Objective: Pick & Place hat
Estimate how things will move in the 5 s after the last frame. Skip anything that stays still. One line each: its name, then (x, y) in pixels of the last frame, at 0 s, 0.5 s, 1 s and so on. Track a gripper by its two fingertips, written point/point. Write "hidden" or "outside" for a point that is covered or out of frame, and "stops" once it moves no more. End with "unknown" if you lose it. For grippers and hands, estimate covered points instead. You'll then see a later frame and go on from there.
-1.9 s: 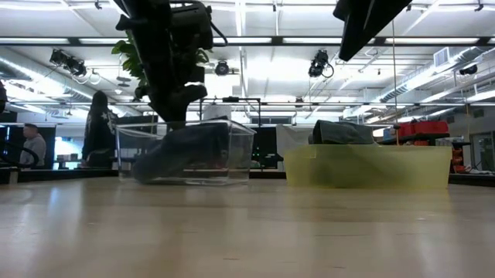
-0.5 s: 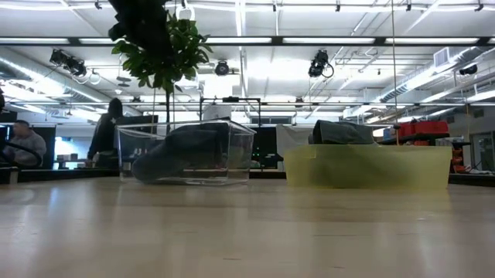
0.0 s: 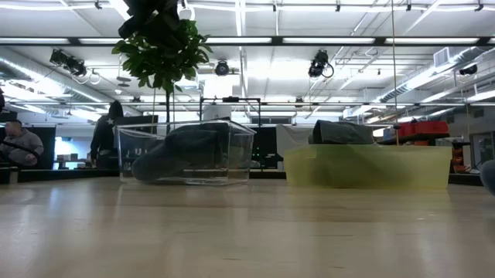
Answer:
dark grey cap: (490, 177) (466, 113) (319, 78) (228, 66) (211, 126) (207, 124) stops
robot's left gripper: (180, 48)/(187, 43) (191, 39)/(197, 33) (186, 37)/(189, 32) (177, 32)/(180, 28) (174, 36)/(177, 32) (175, 56)/(179, 54) (175, 64)/(179, 62) (175, 64)/(179, 61) (175, 60)/(179, 56) (179, 59)/(182, 56) (204, 90)/(205, 90)
robot's right gripper: outside outside (294, 50)/(294, 50) (224, 41)/(224, 41) (198, 109)/(198, 109) (183, 98)/(183, 98) (189, 109)/(188, 107) (190, 110)/(188, 103) (218, 100)/(215, 91) (257, 76)/(257, 74) (244, 124)/(244, 124)

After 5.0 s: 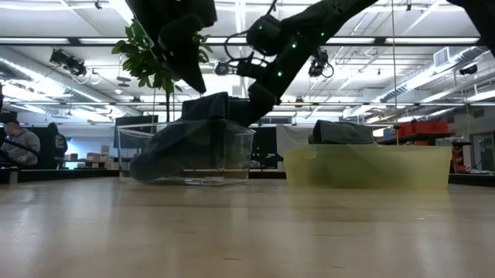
dark grey cap: (204, 124) (196, 126) (189, 128) (189, 129) (189, 129) (182, 133) (174, 136) (173, 137) (170, 138) (166, 140) (164, 143)
dark grey cap: (179, 154) (175, 155) (171, 156) (171, 156) (170, 156) (165, 157) (160, 158) (160, 158) (158, 158) (154, 159) (153, 160)
clear plastic bin: (186, 152) (180, 152) (176, 151) (176, 151) (175, 151) (170, 151) (165, 151) (165, 151) (163, 151) stops
robot's left gripper: (204, 90)/(205, 90) (201, 104)/(201, 104) (192, 100)/(192, 100) (181, 95)/(181, 95) (174, 106)/(174, 106) (175, 121)/(175, 121) (170, 127)/(170, 127) (183, 87)/(183, 87) (210, 92)/(210, 92) (201, 112)/(201, 112) (176, 118)/(176, 118)
robot's right gripper: (244, 124)/(244, 124) (228, 122)/(228, 122) (232, 125)/(232, 125) (234, 127)/(234, 127) (234, 120)/(234, 120) (224, 128)/(224, 128) (223, 142)/(223, 142) (241, 120)/(241, 120) (200, 92)/(200, 92) (221, 126)/(221, 126) (228, 129)/(228, 129)

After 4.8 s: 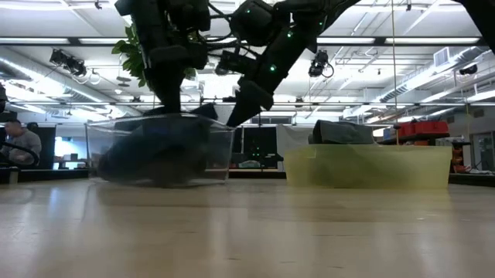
dark grey cap: (164, 141) (163, 145) (159, 148) (158, 148) (158, 148) (156, 148) (152, 148) stops
dark grey cap: (152, 160) (153, 160) (149, 161) (148, 161) (148, 161) (146, 161) (143, 161) stops
clear plastic bin: (160, 151) (159, 151) (156, 151) (155, 151) (155, 151) (153, 151) (150, 151) stops
robot's left gripper: (180, 117)/(180, 117) (179, 130)/(179, 130) (183, 161)/(183, 161) (201, 124)/(201, 124) (196, 93)/(196, 93) (193, 143)/(193, 143) (195, 144)/(195, 144) (170, 18)/(170, 18) (123, 47)/(123, 47) (114, 7)/(114, 7) (117, 34)/(117, 34)
robot's right gripper: (230, 130)/(230, 130) (230, 125)/(230, 125) (256, 93)/(255, 93) (311, 35)/(311, 35) (322, 34)/(322, 34) (320, 39)/(320, 39) (325, 40)/(325, 40) (342, 6)/(342, 6) (386, 27)/(386, 27) (398, 24)/(398, 24) (385, 43)/(384, 44)

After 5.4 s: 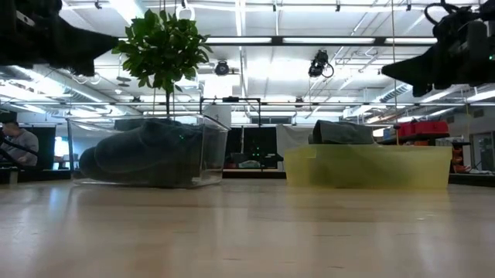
robot's left gripper: (118, 39)/(118, 39) (118, 56)/(118, 56) stops

